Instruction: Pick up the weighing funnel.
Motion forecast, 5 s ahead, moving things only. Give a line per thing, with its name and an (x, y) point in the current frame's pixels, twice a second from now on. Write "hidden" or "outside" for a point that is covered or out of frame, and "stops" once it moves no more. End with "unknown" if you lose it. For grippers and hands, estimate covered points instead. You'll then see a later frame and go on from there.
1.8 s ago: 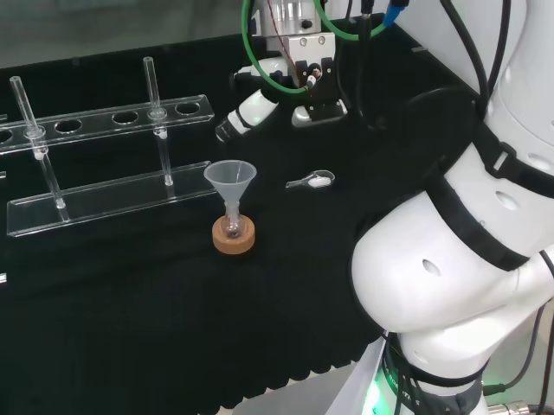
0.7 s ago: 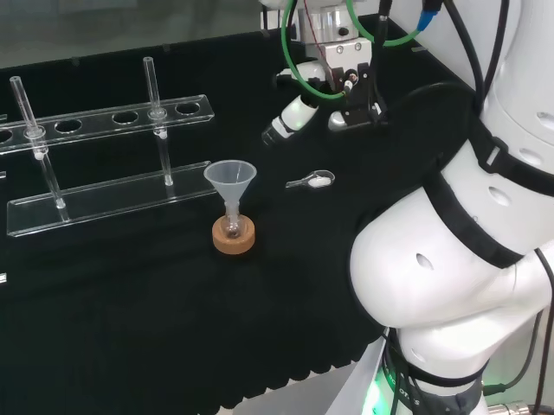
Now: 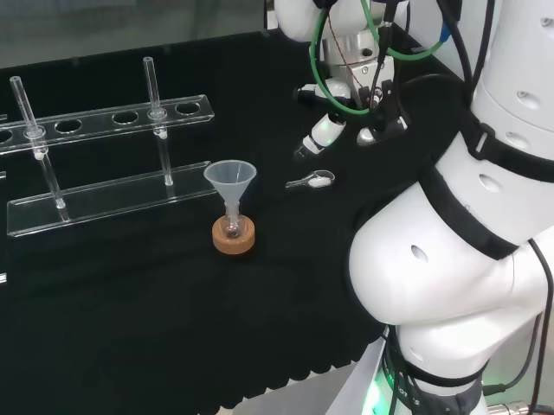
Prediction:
robot's hand: (301, 122) (307, 126) (311, 140) (312, 151) (315, 160) (319, 164) (320, 167) (325, 175) (328, 178) (326, 182) (322, 184)

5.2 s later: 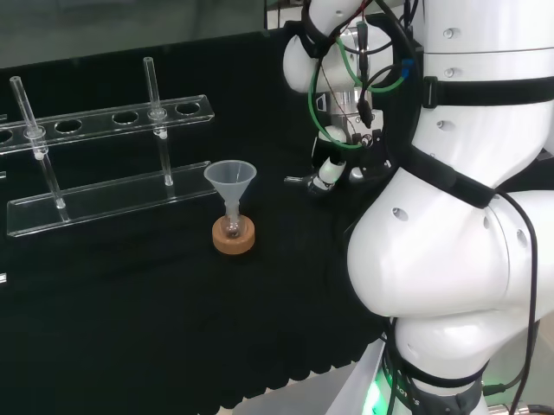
clear glass weighing funnel: (311, 181) (312, 182) (312, 182) (312, 182) (312, 181) (315, 179) (318, 178) (321, 176) (318, 173) (318, 170) (319, 168)
robot's hand: (322, 186) (325, 190) (326, 189) (327, 185) (334, 184) (335, 181) (338, 180) (339, 178) (335, 174) (335, 172) (335, 169)

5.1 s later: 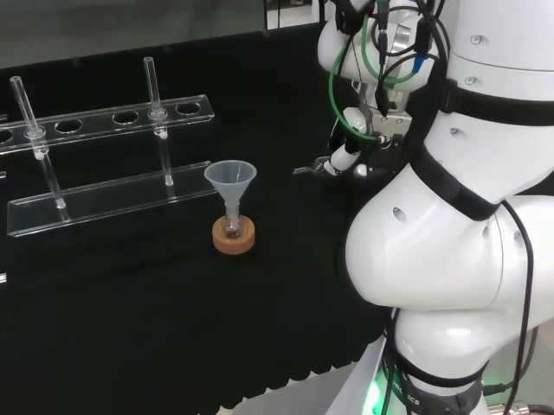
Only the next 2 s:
clear glass weighing funnel: (319, 167) (318, 157) (315, 147) (316, 139) (317, 130)
robot's hand: (336, 168) (335, 159) (332, 148) (333, 139) (335, 129)

